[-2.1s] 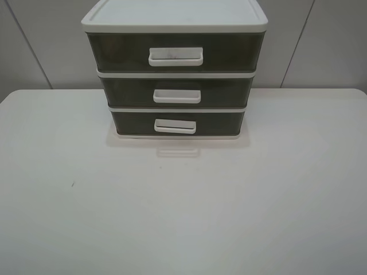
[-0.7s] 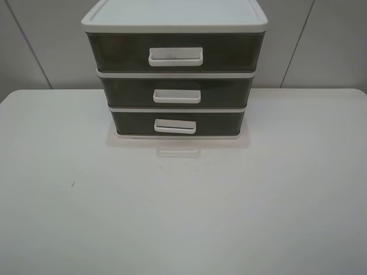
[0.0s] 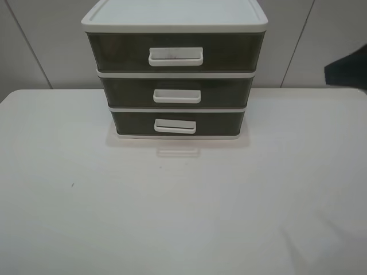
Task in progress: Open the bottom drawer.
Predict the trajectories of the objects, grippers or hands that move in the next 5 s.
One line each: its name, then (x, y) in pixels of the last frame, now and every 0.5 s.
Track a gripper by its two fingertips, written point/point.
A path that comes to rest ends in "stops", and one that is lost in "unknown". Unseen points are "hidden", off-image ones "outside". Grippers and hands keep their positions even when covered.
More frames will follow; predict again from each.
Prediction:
black robot gripper: (326, 80)/(325, 70) (233, 156)/(236, 132) (192, 185)/(202, 130) (181, 189)/(190, 124) (179, 184)/(187, 121) (170, 162)/(192, 109) (172, 160)/(189, 106) (174, 158)/(186, 104) (176, 156)/(183, 102) (175, 158)/(182, 104) (174, 159)/(182, 106)

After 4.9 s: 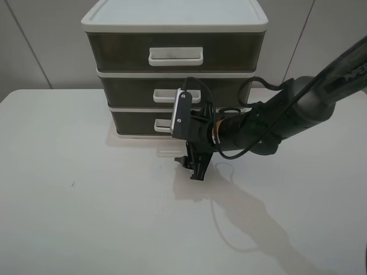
translucent brown drawer with white handle: (178, 108) (178, 108) (178, 108) (177, 110) (177, 112) (178, 114) (178, 117) (179, 120) (178, 127) (178, 133) (177, 138)
black robot gripper: (174, 159)/(182, 106) (174, 157)/(181, 107) (175, 152)/(180, 113) (176, 138)/(178, 129) (177, 140)/(178, 133) (179, 144)/(179, 137) (180, 148)/(181, 141) (181, 153)/(182, 146) (181, 162)/(181, 155) (180, 171)/(181, 164) (181, 180)/(181, 171)

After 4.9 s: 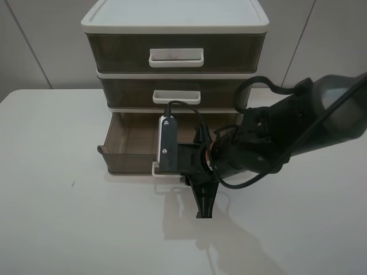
black robot gripper: (180, 179)/(180, 172) (185, 189)/(183, 165) (189, 200)/(186, 159) (190, 202)/(187, 145) (191, 190)/(189, 129) (203, 179)/(210, 141) (303, 130)/(302, 119) outside outside outside outside

